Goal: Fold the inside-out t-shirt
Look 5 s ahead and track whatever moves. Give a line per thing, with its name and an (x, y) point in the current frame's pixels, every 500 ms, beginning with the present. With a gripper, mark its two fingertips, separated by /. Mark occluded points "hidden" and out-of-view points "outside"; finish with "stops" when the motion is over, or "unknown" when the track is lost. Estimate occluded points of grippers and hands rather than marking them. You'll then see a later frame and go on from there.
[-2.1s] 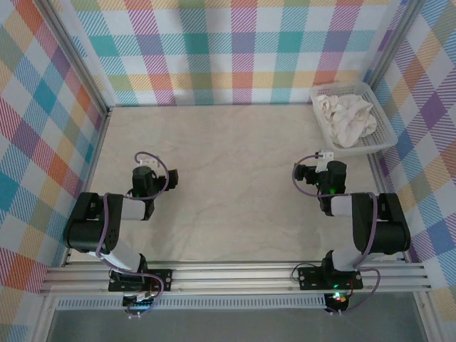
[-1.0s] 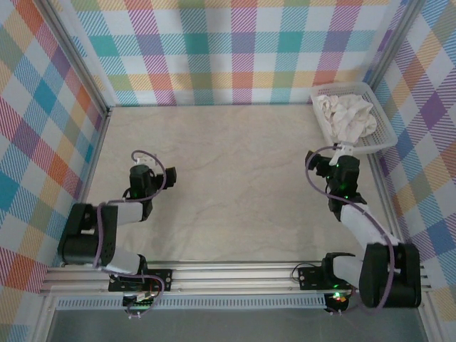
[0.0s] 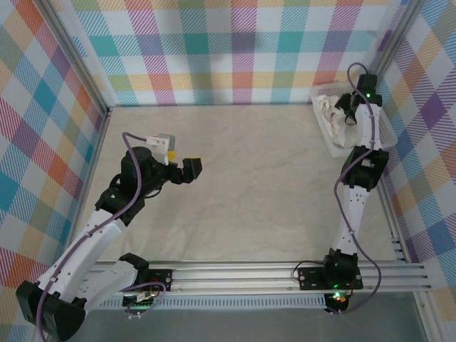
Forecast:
white t-shirt: (346, 120) (307, 145) (268, 171) (237, 191) (237, 191) (234, 190) (223, 190) (221, 179) (215, 124) (212, 153) (209, 183)
robot's left gripper: (176, 154)/(199, 159) (180, 154)/(203, 158) (179, 152)/(202, 157) (180, 162)/(203, 163) (248, 176)/(265, 176) (244, 167)/(244, 167) (175, 156)/(176, 156) (174, 159)/(174, 159) (115, 86)/(115, 86) (96, 77)/(96, 77) (180, 68)/(180, 68)
robot's right gripper: (340, 105)/(353, 114) (347, 66)/(347, 66) (316, 33)/(316, 33) (284, 149)/(299, 155) (285, 166)/(300, 176) (294, 159)/(308, 171) (278, 162)/(293, 170) (269, 171)/(276, 174) (327, 95)/(327, 95) (341, 96)/(341, 96) (303, 186)/(306, 189)

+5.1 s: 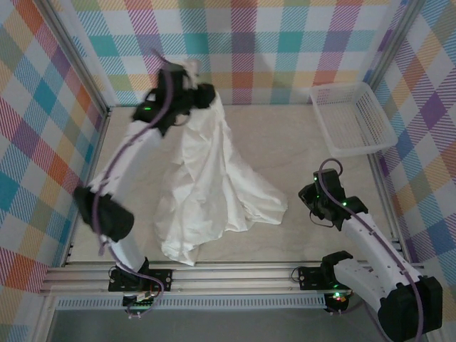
white t-shirt: (209, 189) (213, 196) (213, 196) (213, 196) (215, 194) (215, 172) (211, 101) (217, 133) (240, 167) (236, 165) (236, 163)
robot's left gripper: (209, 90)/(214, 90) (172, 117)/(189, 113) (152, 218)/(164, 207) (161, 244)/(171, 234) (165, 232)/(165, 232) (146, 182)/(146, 182) (88, 101)/(88, 101) (76, 60)/(76, 60) (161, 99)/(170, 97) (179, 109)/(193, 113) (203, 169)/(217, 192)
robot's right gripper: (303, 193)/(309, 200) (246, 143)/(257, 143) (214, 146)/(226, 143) (216, 137)/(221, 135) (213, 133)/(225, 130) (221, 119)/(221, 119) (328, 28)/(329, 28) (355, 24)/(355, 24) (300, 82)/(307, 84) (288, 138)/(296, 142) (262, 206)/(271, 216)

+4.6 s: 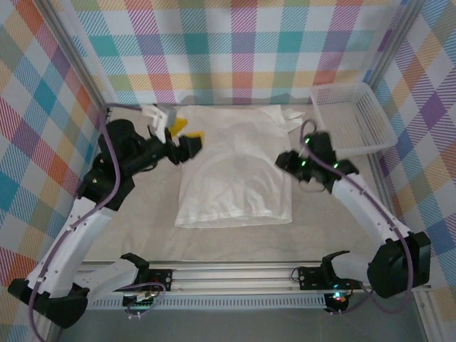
white t-shirt: (236, 163) (236, 163) (236, 163) (236, 163) (236, 163) (237, 163) (240, 162) (240, 152) (246, 144) (250, 140) (248, 147)
robot's left gripper: (188, 122)/(203, 132) (204, 169)/(218, 192) (207, 167)/(221, 191) (233, 189)/(247, 207) (227, 180)/(231, 182) (234, 164)/(235, 164) (235, 156)/(235, 156) (256, 121)/(256, 121) (273, 92)/(274, 93) (280, 110)/(281, 110) (276, 123)/(276, 124)
robot's right gripper: (278, 162)/(285, 167) (262, 207)/(271, 218) (268, 207)/(268, 207) (266, 180)/(266, 180) (273, 176)/(273, 176) (239, 193)/(247, 188) (240, 159)/(240, 159) (242, 136)/(243, 136) (232, 157)/(232, 157) (232, 162)/(239, 161) (235, 176)/(251, 170)

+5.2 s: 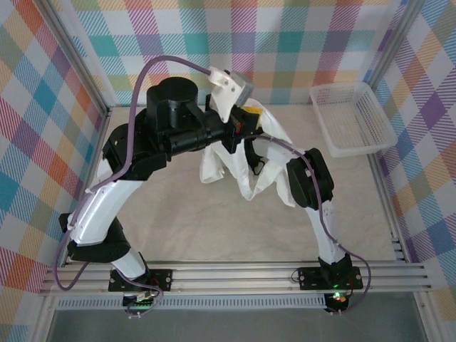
white t-shirt: (247, 150) (239, 163) (251, 171) (255, 177) (240, 177) (234, 190) (234, 194) (235, 195) (235, 195) (236, 192) (244, 192)
robot's left gripper: (261, 112)/(261, 112) (190, 121)/(190, 121) (186, 154)/(198, 148) (235, 176)/(236, 175) (196, 160)/(196, 160) (189, 170)/(204, 166) (226, 177)/(240, 180) (227, 151)/(227, 150) (227, 149)/(228, 149) (203, 150)/(206, 148) (206, 161)/(220, 160)
robot's right gripper: (243, 177)/(245, 176) (241, 172)/(241, 172) (248, 137)/(248, 137) (245, 144)/(245, 143) (273, 152)/(274, 152) (263, 215)/(268, 216) (258, 183)/(276, 183) (257, 217)/(264, 216) (238, 178)/(254, 167) (240, 159)/(241, 159) (244, 156)/(244, 157)

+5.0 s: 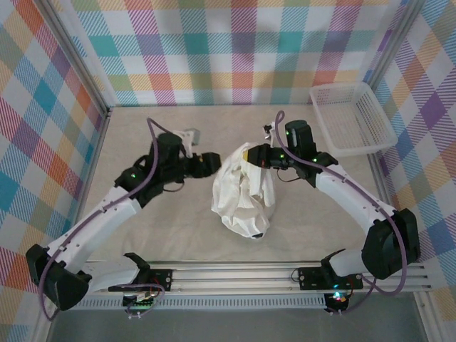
white t-shirt: (244, 192) (248, 183) (253, 175) (248, 182) (239, 180) (237, 183) (236, 186) (236, 190) stops
robot's left gripper: (205, 160)/(219, 159) (224, 179)/(239, 176) (245, 155)/(245, 155) (240, 161)/(240, 161) (220, 158)/(220, 157) (195, 163)/(206, 160) (213, 158)/(227, 165) (230, 161)/(231, 161) (232, 156)/(232, 156) (232, 157)/(232, 157) (220, 149)/(220, 149)
robot's right gripper: (244, 157)/(244, 157) (245, 157)/(245, 157) (265, 151)/(268, 153) (257, 162)/(268, 161) (244, 159)/(244, 159) (250, 156)/(250, 156) (245, 164)/(245, 164) (250, 160)/(250, 160) (259, 165)/(267, 166) (247, 176)/(258, 181) (241, 171)/(241, 171)

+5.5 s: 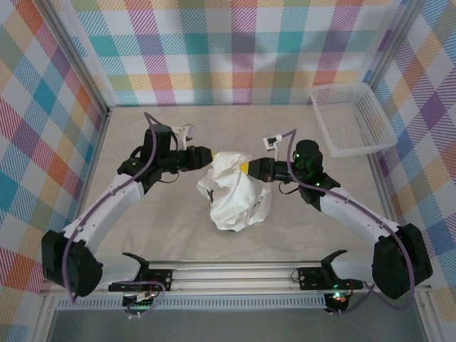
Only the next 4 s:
robot's left gripper: (209, 158)/(214, 156) (216, 171)/(234, 174) (226, 158)/(226, 158) (237, 151)/(237, 151) (239, 153)/(239, 153) (222, 157)/(222, 157) (216, 169)/(223, 172) (233, 184)/(236, 185) (244, 165)/(245, 165)
robot's right gripper: (241, 167)/(241, 167) (239, 172)/(239, 172) (251, 168)/(251, 168) (261, 168)/(266, 169) (247, 169)/(259, 170) (243, 169)/(243, 169) (244, 169)/(244, 169) (249, 180)/(249, 180) (270, 195)/(276, 196)

